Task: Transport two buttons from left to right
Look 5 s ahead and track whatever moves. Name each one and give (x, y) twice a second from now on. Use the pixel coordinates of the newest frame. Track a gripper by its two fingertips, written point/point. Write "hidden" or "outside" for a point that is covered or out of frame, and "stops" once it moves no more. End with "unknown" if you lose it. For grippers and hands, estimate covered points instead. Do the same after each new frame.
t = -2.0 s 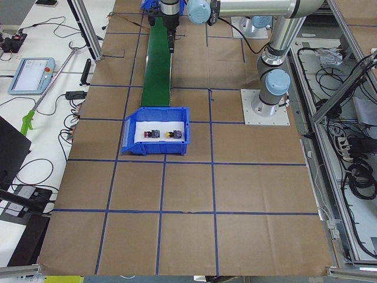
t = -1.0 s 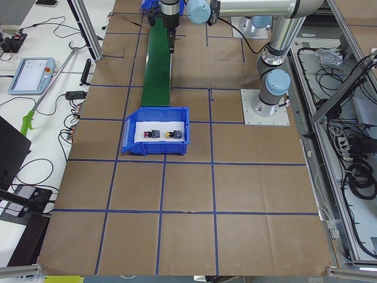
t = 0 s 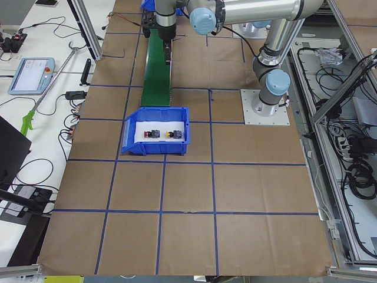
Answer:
yellow push button: (174, 134) (174, 134) (174, 134) (174, 134) (174, 134) (174, 134) (174, 134) (174, 134) (173, 133) (170, 128) (163, 114)
robot's left gripper: (167, 70)/(167, 57) (172, 104)/(171, 88) (174, 117)/(173, 101) (172, 125)/(172, 109) (173, 132)/(174, 117) (173, 138)/(174, 123) (174, 140)/(175, 126) (176, 140)/(176, 126) (176, 137)/(176, 131) (172, 133)/(172, 126) (166, 123)/(166, 116)

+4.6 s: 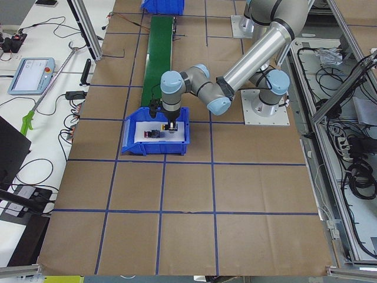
yellow push button: (170, 127) (161, 110) (153, 92) (149, 83) (151, 84) (153, 84) (154, 83) (154, 81) (155, 79) (155, 78) (156, 75)
robot's left gripper: (171, 131)/(171, 124) (164, 121)/(164, 114) (154, 103)/(155, 96) (153, 84)/(154, 78) (154, 84)/(155, 79) (156, 88)/(157, 83) (157, 90)/(157, 81) (153, 82)/(154, 70) (153, 72)/(154, 60) (151, 86)/(152, 72) (152, 108)/(154, 93)

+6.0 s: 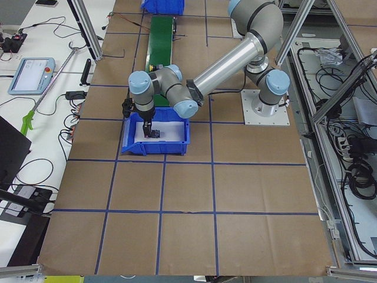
yellow push button: (156, 68) (156, 65) (157, 62) (157, 60) (157, 58) (157, 55) hidden hidden (158, 48) hidden hidden
red push button: (152, 134) (152, 134) (152, 134) (152, 134) (151, 131) (150, 122) (154, 106) (156, 92) (157, 81) (157, 85) (157, 88)
robot's left gripper: (149, 133)/(151, 118) (154, 137)/(155, 123) (153, 141)/(155, 126) (152, 139)/(153, 129) (151, 135)/(152, 129) (151, 122)/(152, 115) (155, 110)/(156, 103) (156, 90)/(157, 84) (158, 84)/(159, 78) (157, 86)/(159, 81) (158, 92)/(159, 87)
robot's right gripper: outside outside outside outside outside outside outside outside (169, 6)/outside (167, 11)/(169, 3) (164, 15)/(166, 8)

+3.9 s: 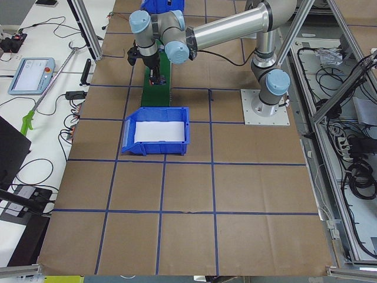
yellow push button: (158, 48) hidden hidden hidden hidden hidden hidden (159, 32) (159, 31) stops
red push button: (157, 81) (157, 84) (157, 88) (157, 89) (157, 88) (156, 87) (156, 84) (156, 81) (157, 78) (157, 75) (157, 72)
robot's left gripper: (158, 84)/(159, 78) (157, 85)/(159, 80) (158, 92)/(159, 87) (157, 93)/(158, 88) (149, 91)/(153, 80) (149, 78)/(152, 66) (164, 61)/(165, 49) (173, 55)/(174, 43) stops
robot's right gripper: (170, 4)/outside (167, 10)/(170, 3) (164, 15)/(166, 7) (163, 20)/(165, 13) (159, 23)/(161, 16) (157, 25)/(160, 19) (156, 27)/(159, 21) (157, 30)/(160, 24) (157, 33)/(160, 27) (159, 33)/(161, 28) (160, 27)/(161, 23)

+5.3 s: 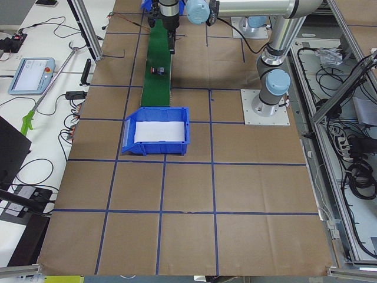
red push button: (157, 71) (157, 68) (158, 65) (158, 63) (158, 60) (158, 58) (159, 56) (159, 53) (159, 51) (159, 49) (160, 47)
robot's right gripper: (158, 12)/(159, 9) outside outside outside (175, 1)/outside (175, 3)/outside (173, 2)/outside outside outside outside (164, 2)/outside

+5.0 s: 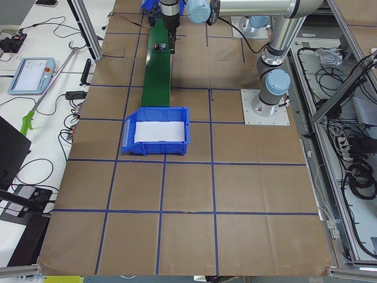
red push button: (160, 47) (160, 44) (160, 42) (160, 41) (160, 39) (160, 37) (161, 35) (161, 33) (161, 32) hidden hidden
robot's right gripper: (164, 3)/outside (163, 9)/(164, 2) (161, 16)/(162, 9) (160, 19)/(162, 13) (159, 22)/(161, 16) (158, 27)/(160, 21) (158, 32)/(160, 25) (159, 35)/(161, 28) (163, 35)/(164, 31) (161, 17)/(162, 14) outside

